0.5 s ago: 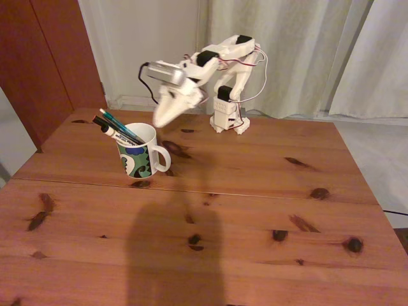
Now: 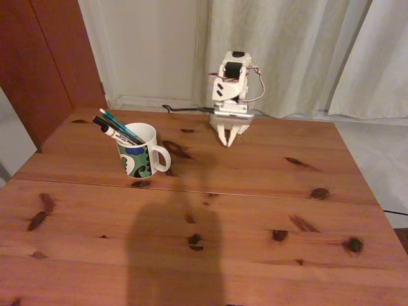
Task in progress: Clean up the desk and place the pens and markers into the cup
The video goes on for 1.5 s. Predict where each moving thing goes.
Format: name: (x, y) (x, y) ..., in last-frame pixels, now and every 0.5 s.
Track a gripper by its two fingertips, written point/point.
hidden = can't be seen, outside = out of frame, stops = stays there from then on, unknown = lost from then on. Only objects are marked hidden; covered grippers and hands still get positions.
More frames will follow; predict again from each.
gripper: (226, 146)/(226, 146) (235, 151)/(235, 151) stops

